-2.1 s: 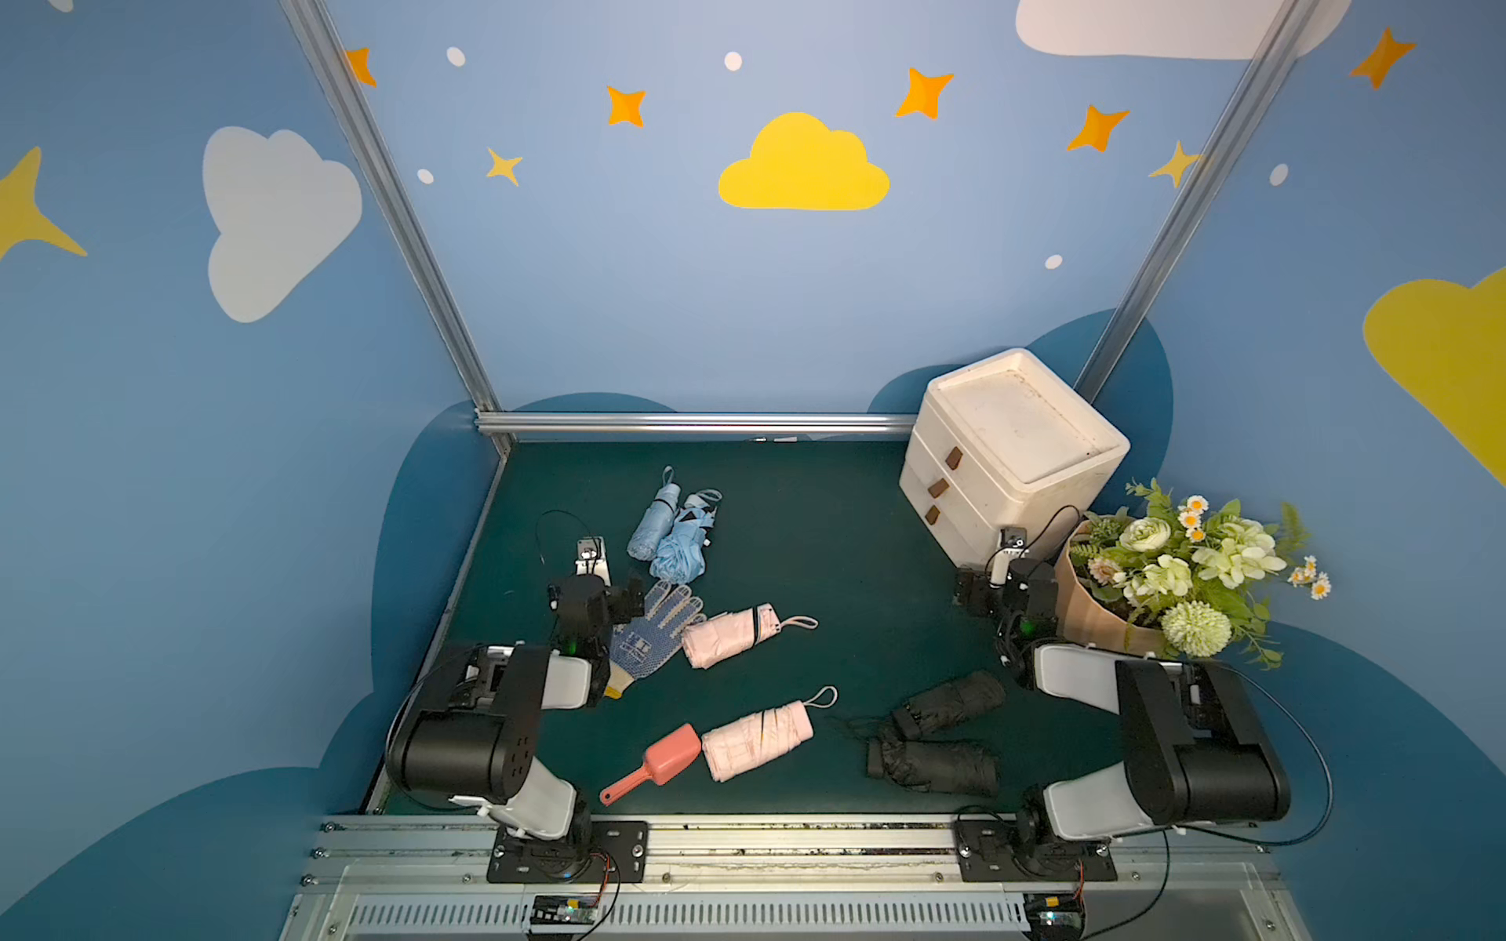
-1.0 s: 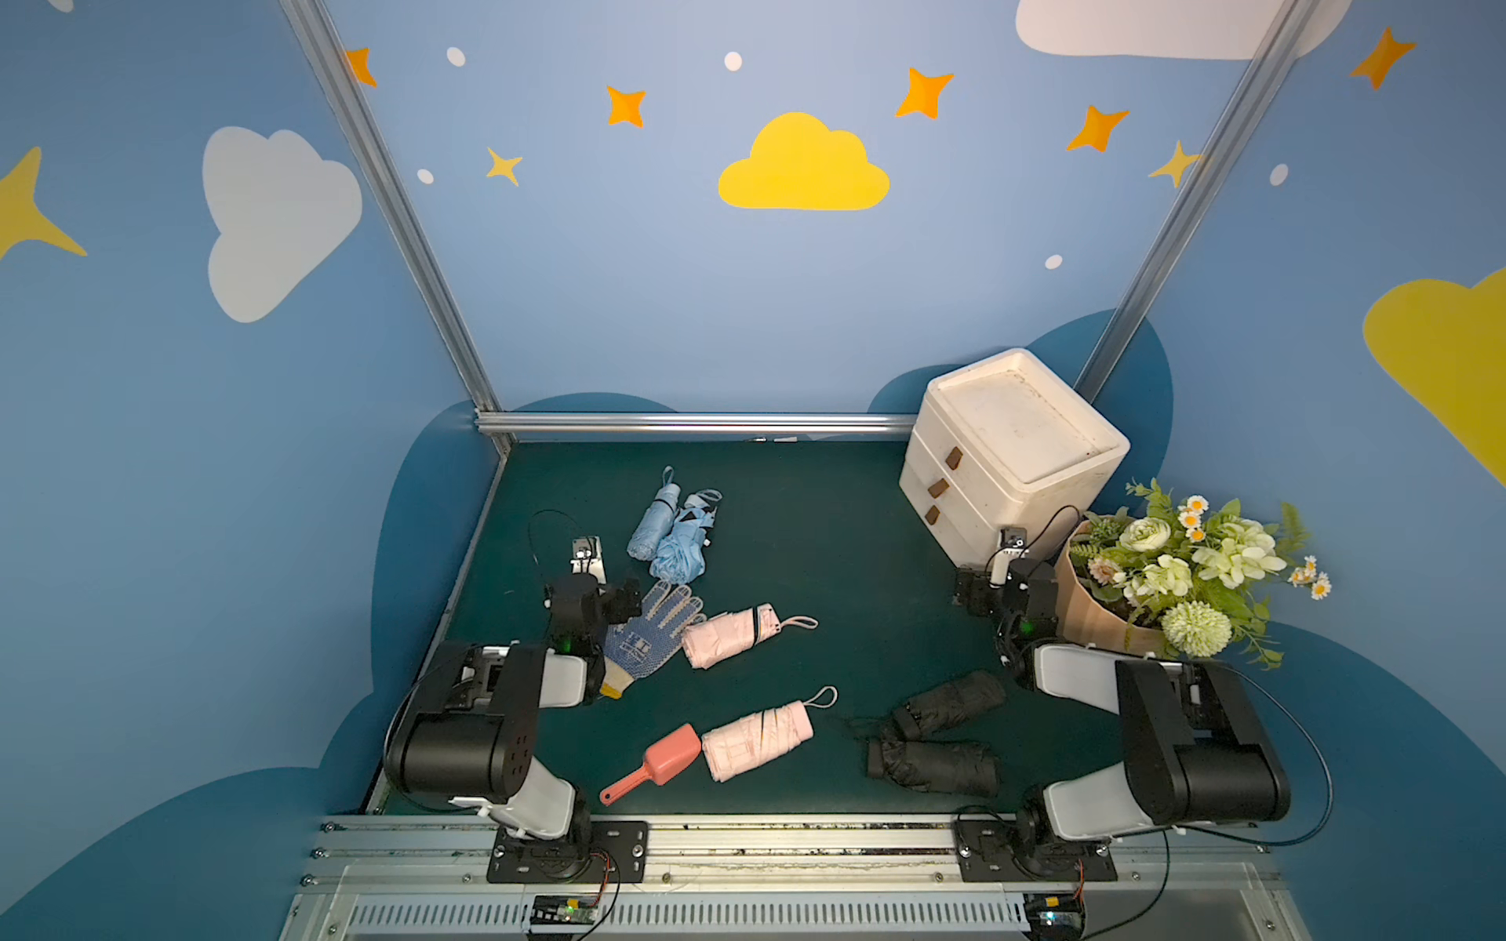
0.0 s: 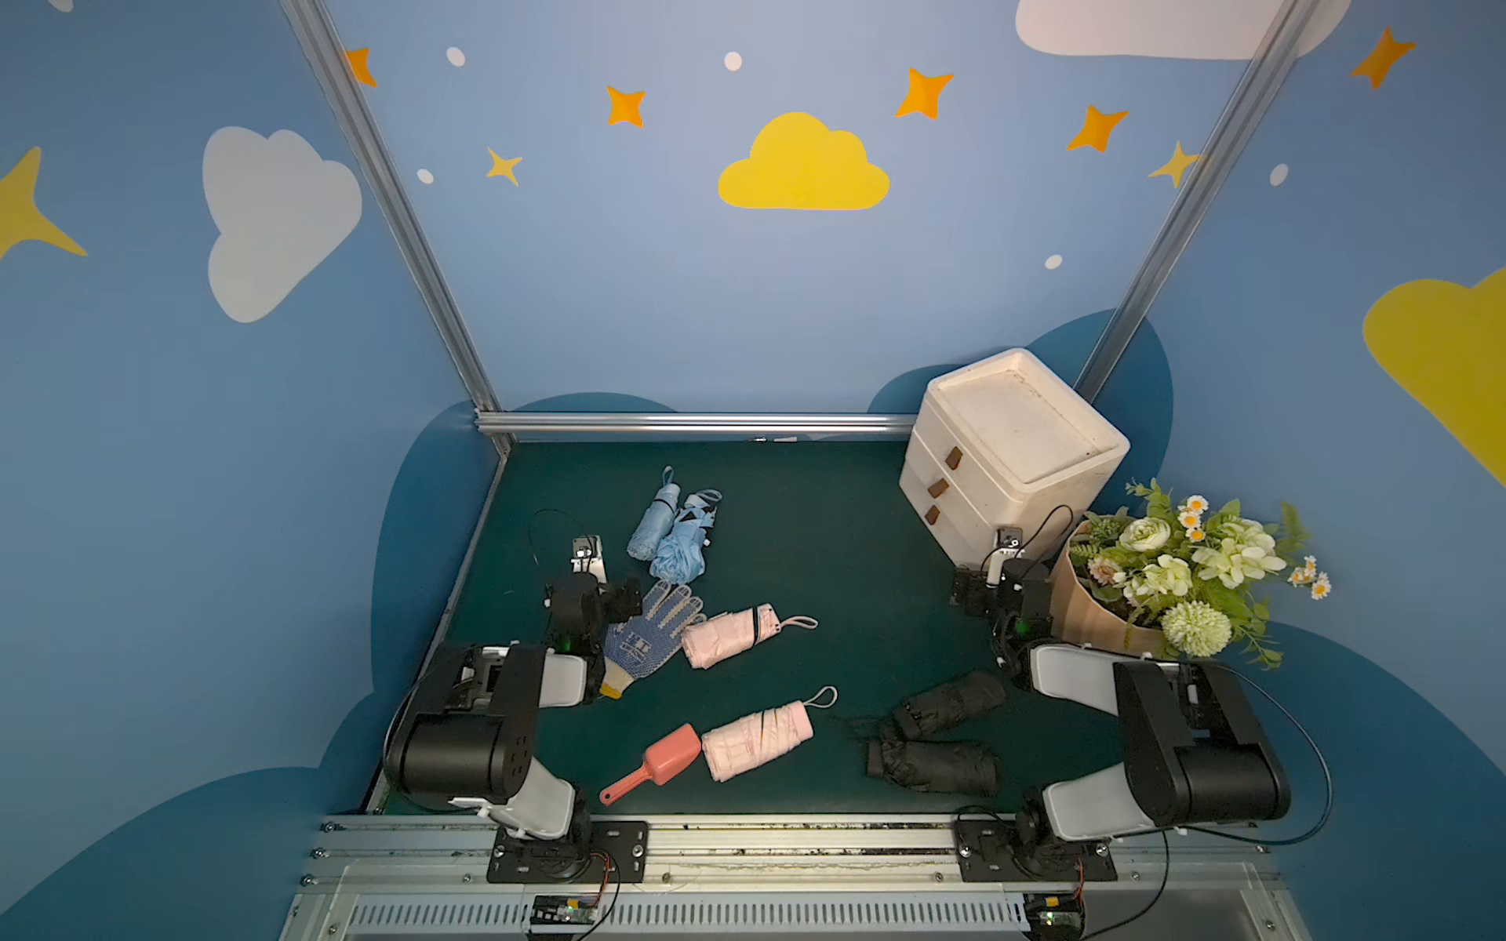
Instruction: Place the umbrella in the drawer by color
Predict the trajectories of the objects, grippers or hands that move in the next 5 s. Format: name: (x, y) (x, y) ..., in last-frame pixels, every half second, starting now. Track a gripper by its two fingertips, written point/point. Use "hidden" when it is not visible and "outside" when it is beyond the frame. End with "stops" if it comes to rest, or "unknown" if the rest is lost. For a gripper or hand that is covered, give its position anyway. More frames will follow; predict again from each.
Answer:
white drawer cabinet: (1007, 463) (1007, 463) (1007, 463) (1007, 463) (1007, 463) (1007, 463) (1007, 463) (989, 467) (951, 473) (848, 476) (838, 480)
white top drawer with brown tab: (1000, 445) (1000, 445) (1000, 445) (1000, 445) (1000, 445) (1000, 445) (1000, 445) (984, 449) (949, 457) (848, 468) (838, 473)
left gripper: (614, 593)/(640, 588) (619, 581)/(642, 572) (613, 571)/(632, 563) (609, 574)/(626, 567) (607, 568)/(624, 561) (607, 568)/(624, 561) (607, 569)/(624, 562) (610, 570)/(626, 563) (617, 570)/(633, 563) (660, 542)/(679, 534) (712, 489)/(735, 489)
right gripper: (953, 586)/(972, 576) (944, 572)/(962, 562) (944, 565)/(962, 554) (955, 506)/(972, 489) (974, 439)/(988, 421) (1011, 432)/(1025, 415) (1046, 446)/(1060, 430) (1040, 452)/(1054, 436) (1019, 448)/(1033, 431) (910, 429)/(917, 410) (901, 443)/(906, 420)

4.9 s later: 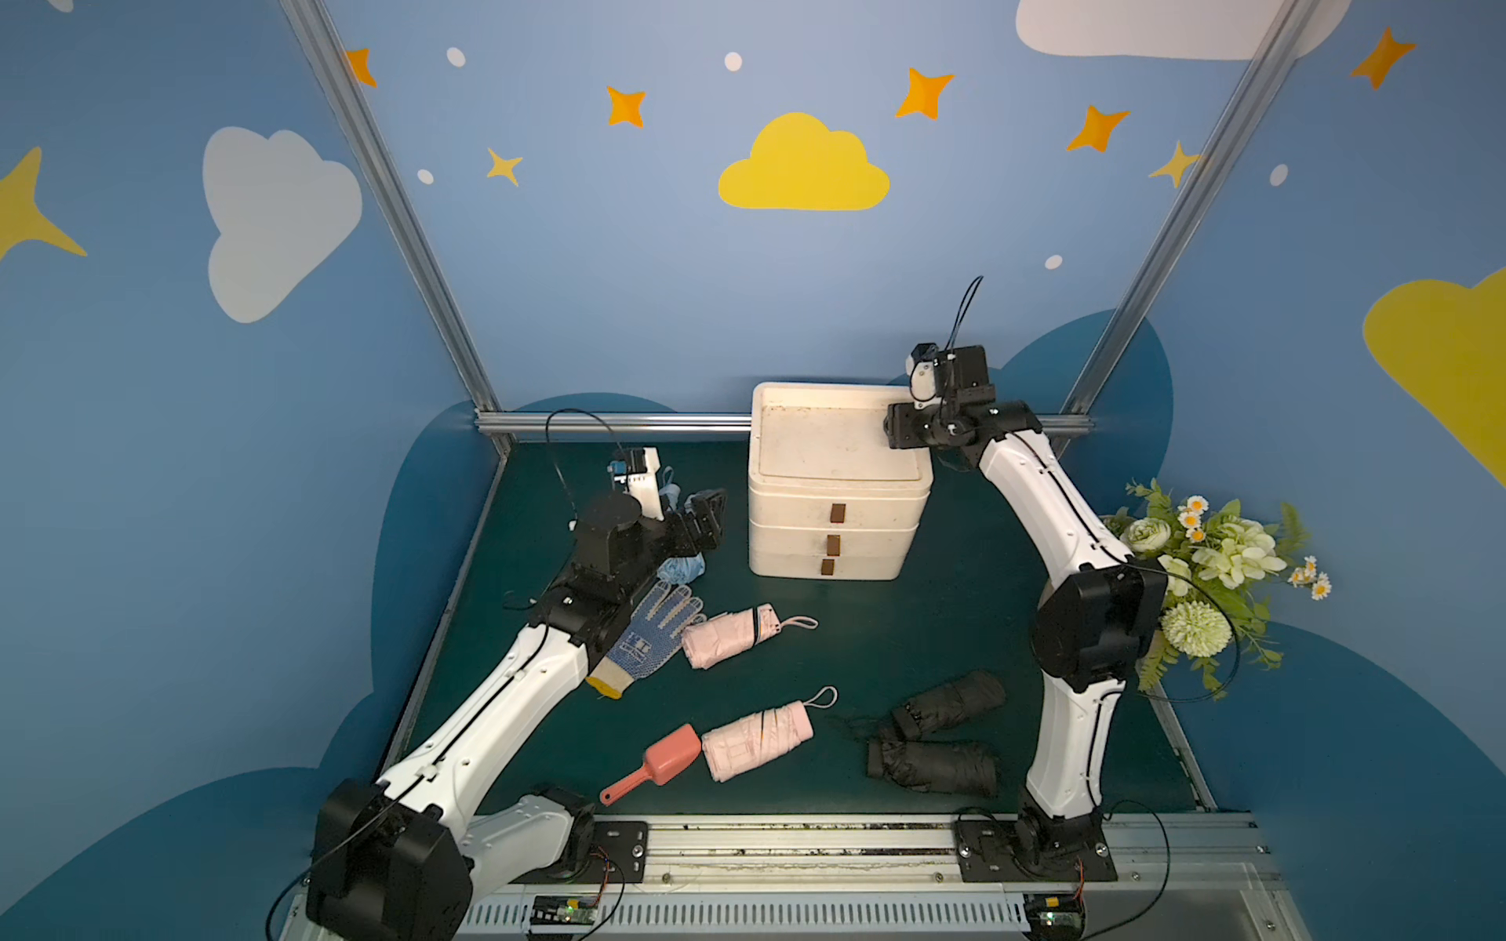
white top drawer with brown tab: (838, 473) (838, 473) (838, 473) (838, 473) (838, 473) (838, 473) (825, 479) (824, 484) (824, 488) (828, 520) (828, 536)
left gripper: (704, 499)/(727, 496) (737, 463)/(755, 470) (766, 432)/(780, 450) (796, 398)/(807, 421) (780, 402)/(789, 423) (783, 415)/(793, 434) (773, 425)/(782, 444) stops
right gripper: (887, 433)/(894, 412) (939, 473)/(939, 445) (905, 490)/(898, 458) (899, 495)/(891, 460) (864, 536)/(850, 505) (839, 561)/(834, 541) (831, 538)/(835, 528) (832, 537)/(836, 528) (833, 538)/(838, 529) (847, 572)/(854, 562) (842, 589)/(851, 582)

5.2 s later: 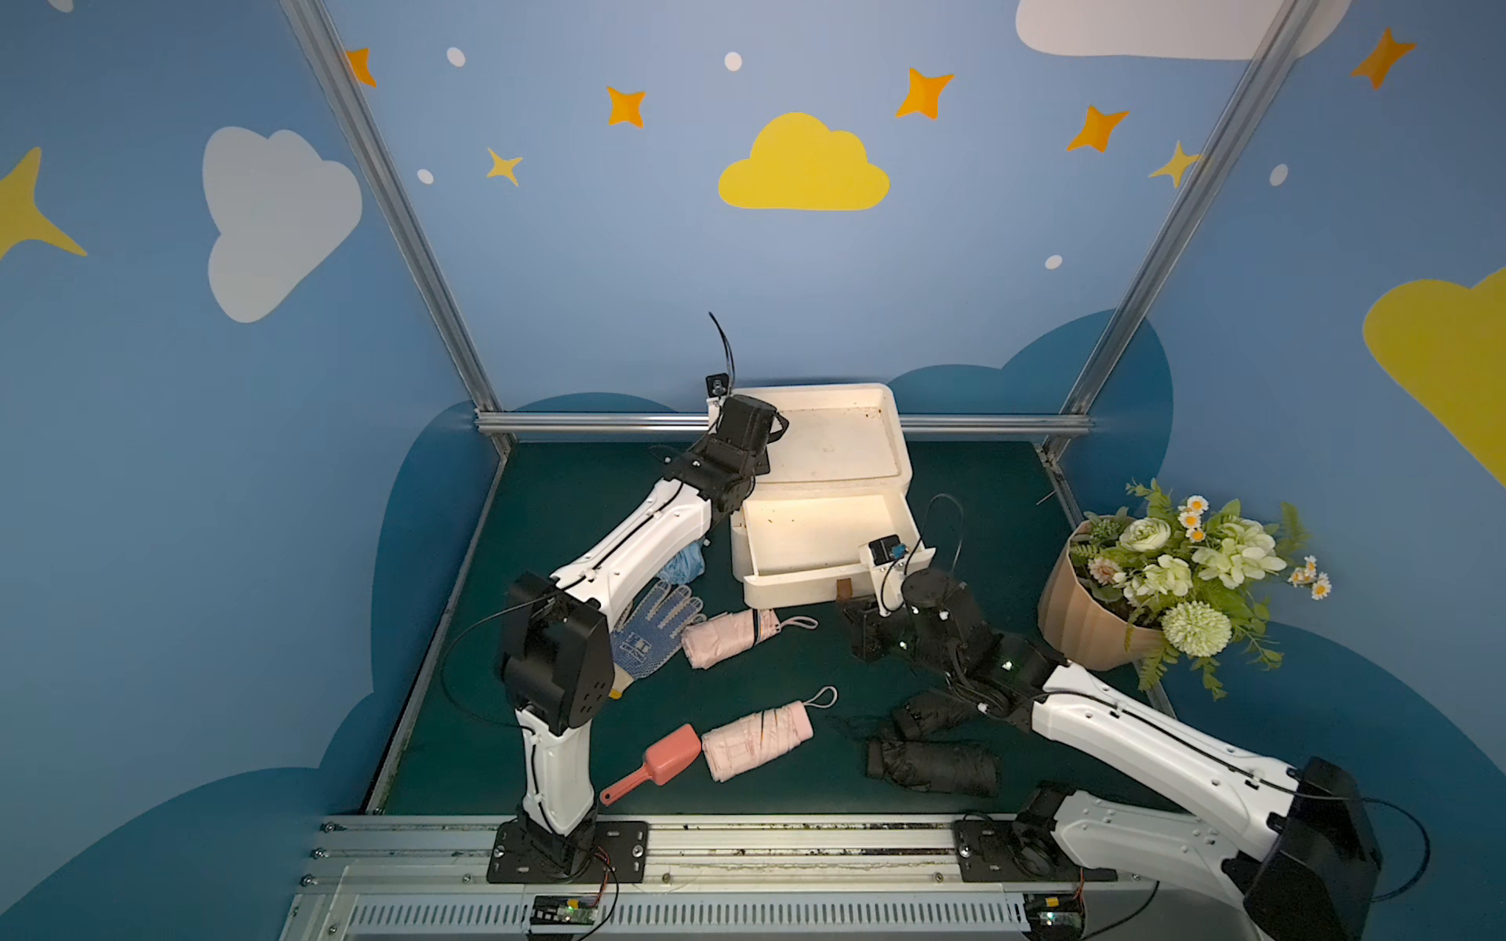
black folded umbrella: (934, 765) (934, 765) (934, 765) (934, 765) (933, 763) (928, 760) (903, 740) (868, 686) (856, 640) (847, 627) (838, 613)
left gripper: (769, 419)/(779, 438) (745, 423)/(756, 439) (697, 533)/(717, 542) (680, 595)/(703, 602) (674, 608)/(698, 614) (672, 608)/(695, 612) (682, 612)/(705, 615) (723, 619)/(744, 622) (812, 612)/(824, 635) (823, 608)/(829, 630) (817, 598)/(823, 622)
right gripper: (840, 598)/(850, 590) (834, 630)/(851, 613) (871, 711)/(888, 681) (898, 762)/(908, 721) (909, 775)/(915, 736) (910, 772)/(915, 740) (891, 753)/(900, 723) (859, 701)/(874, 673) (852, 656)/(868, 630) (849, 646)/(866, 620) (845, 634)/(866, 608)

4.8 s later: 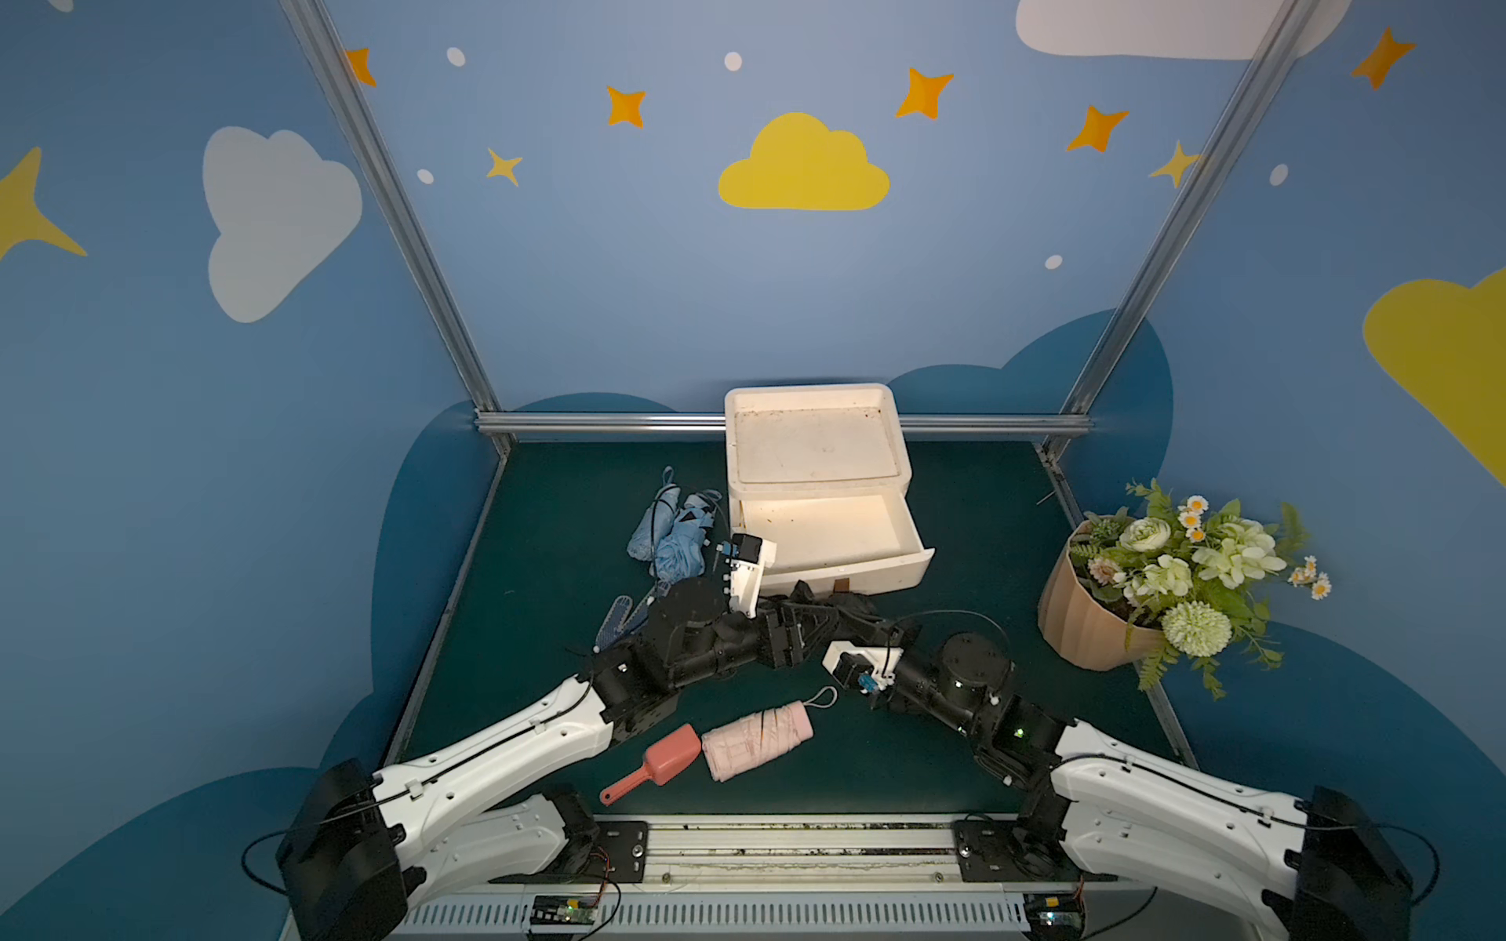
black folded umbrella: (840, 619) (835, 605) (824, 534) (831, 527) (842, 537) stops
black folded umbrella: (946, 699) (946, 699) (946, 699) (946, 699) (946, 699) (946, 699) (946, 699) (946, 698) (944, 697) (930, 684) (917, 667)
left gripper: (821, 602)/(826, 626) (812, 590)/(819, 616) (804, 522)/(817, 546) (823, 512)/(833, 540) (849, 517)/(852, 551) (836, 518)/(822, 570) (771, 596)/(756, 634) (730, 624)/(712, 657) stops
right gripper: (845, 638)/(864, 612) (845, 628)/(871, 602) (860, 632)/(898, 585) (886, 629)/(929, 581) (914, 624)/(961, 581) (927, 657)/(963, 606) (924, 718)/(944, 662) (923, 721)/(934, 676) (926, 714)/(934, 679) (920, 701)/(927, 669) (915, 686)/(926, 657)

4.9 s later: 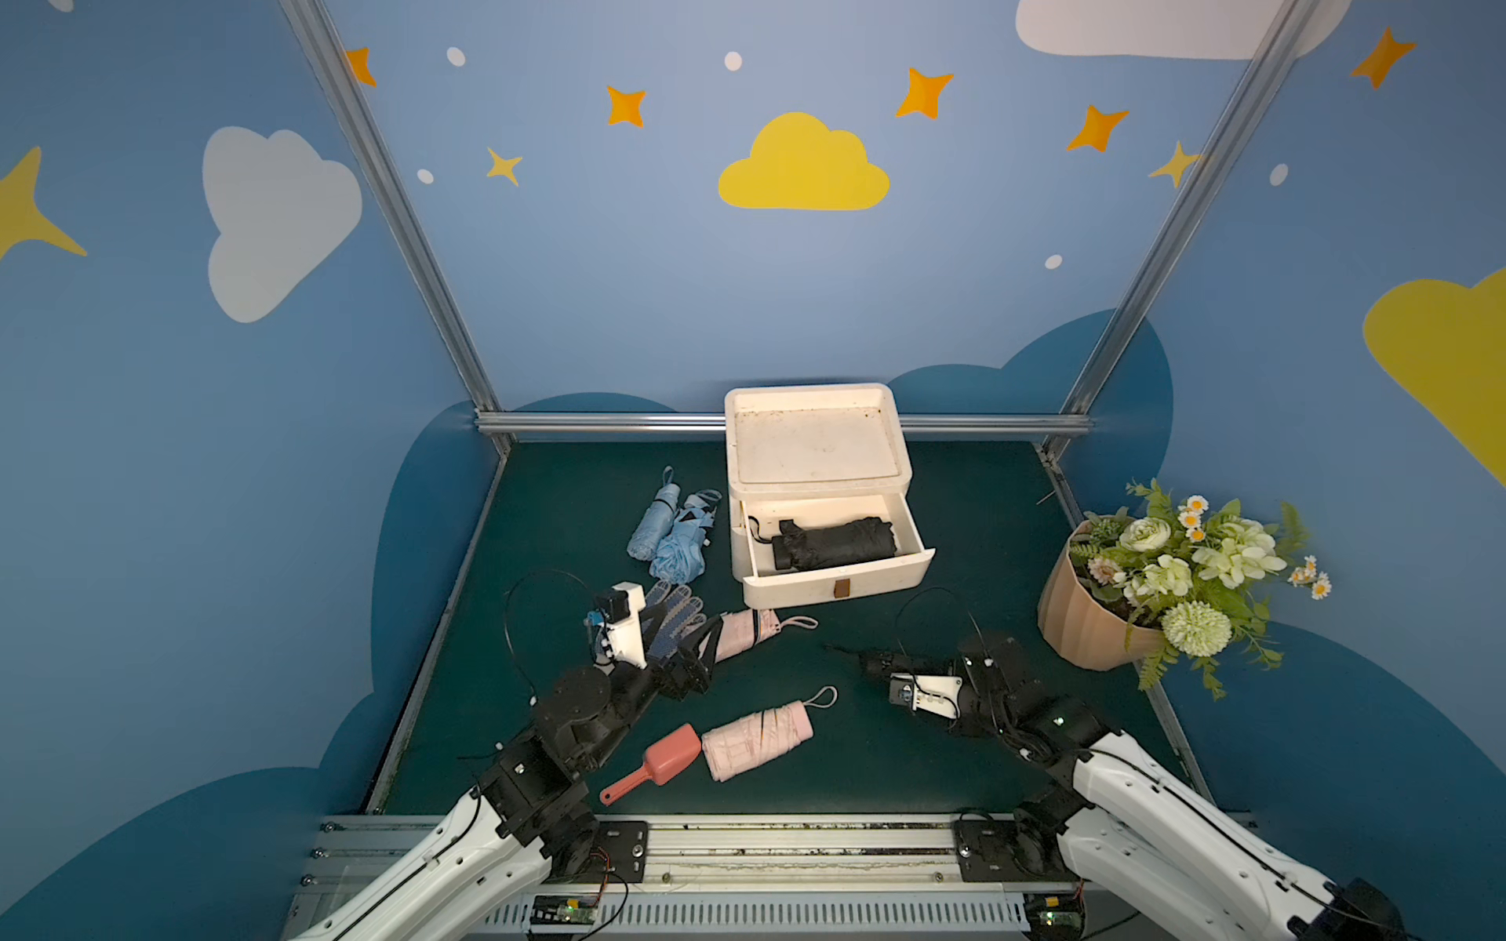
black folded umbrella: (920, 673) (904, 642) (898, 621) (895, 620) (896, 623) (897, 608) (885, 582) (859, 541) (828, 506) (844, 523) (829, 515)
left gripper: (720, 616)/(701, 647) (755, 626)/(737, 661) (781, 614)/(764, 647) (848, 587)/(841, 620) (899, 589)/(891, 625) (912, 587)/(901, 621) (900, 566)/(891, 599) (868, 526)/(865, 558) (828, 490)/(832, 520) (845, 509)/(843, 539) (837, 500)/(833, 531)
right gripper: (918, 692)/(927, 661) (906, 661)/(922, 640) (902, 641)/(920, 624) (901, 643)/(920, 625) (903, 646)/(922, 628) (906, 636)/(926, 615) (908, 623)/(939, 595) (915, 616)/(955, 580) (927, 622)/(964, 584) stops

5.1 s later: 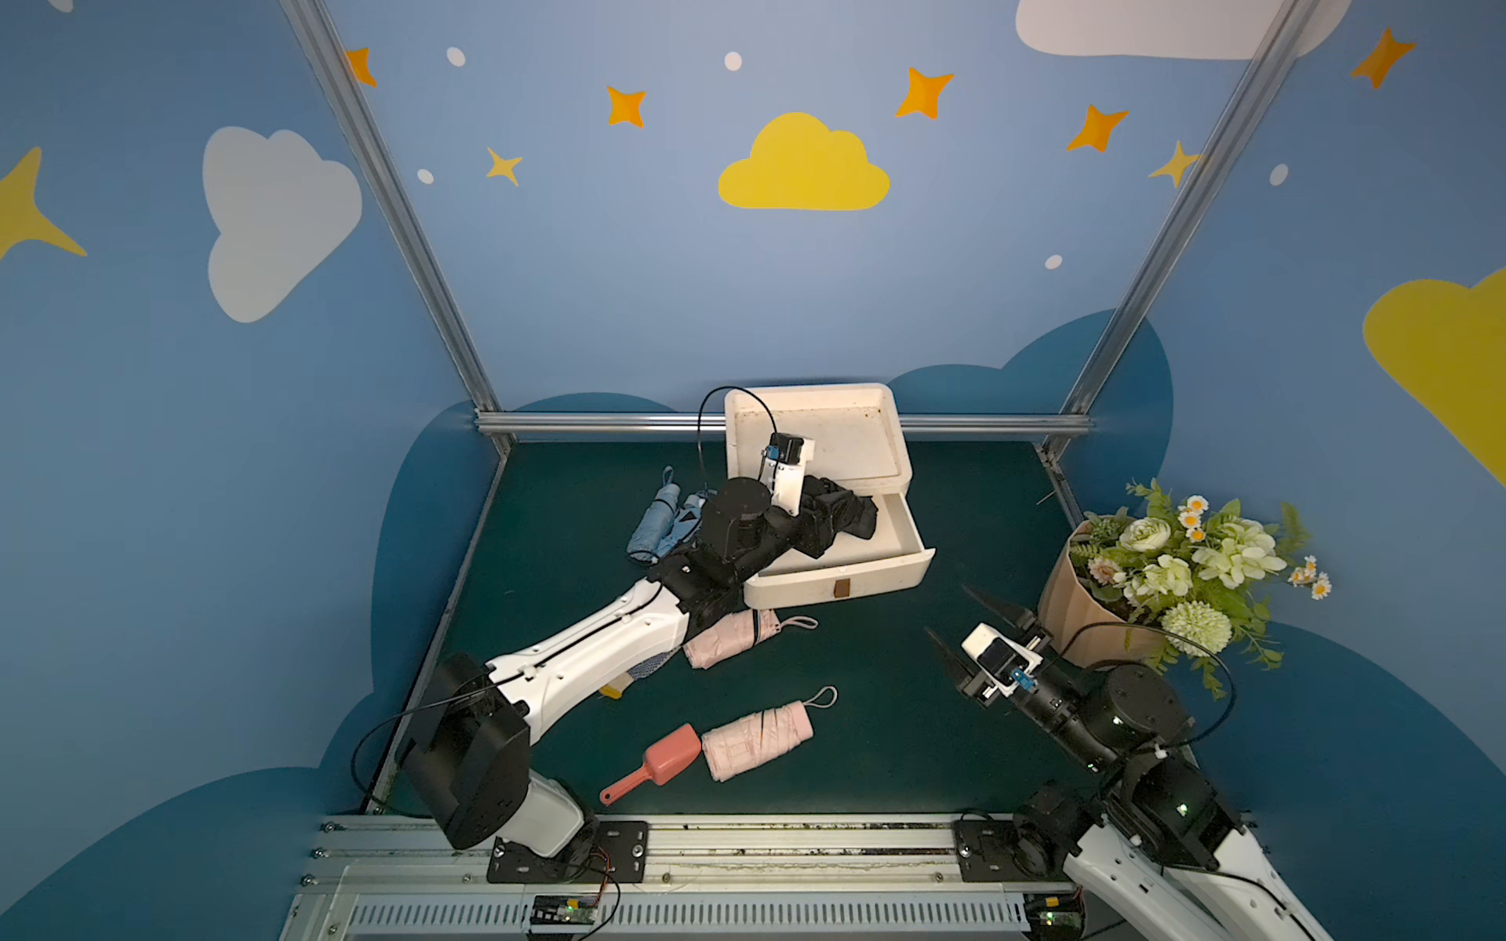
white top drawer with brown tab: (828, 543) (828, 543) (828, 543) (828, 543) (828, 543) (828, 543) (825, 536) (823, 508) (818, 479) stops
black folded umbrella: (826, 513) (842, 544) (838, 548) (838, 548) (838, 548) (838, 548) (834, 541) (828, 520) hidden hidden hidden
left gripper: (835, 499)/(831, 529) (848, 520)/(840, 553) (833, 475)/(824, 516) (748, 428)/(753, 461) (744, 416)/(755, 438) stops
right gripper: (922, 628)/(960, 586) (921, 629)/(959, 588) (908, 629)/(944, 589) (861, 619)/(899, 595) (835, 609)/(861, 598) (833, 600)/(847, 590) (832, 585)/(843, 578) (824, 554)/(836, 547) (817, 520)/(829, 513) (816, 542)/(825, 531) (821, 574)/(828, 558)

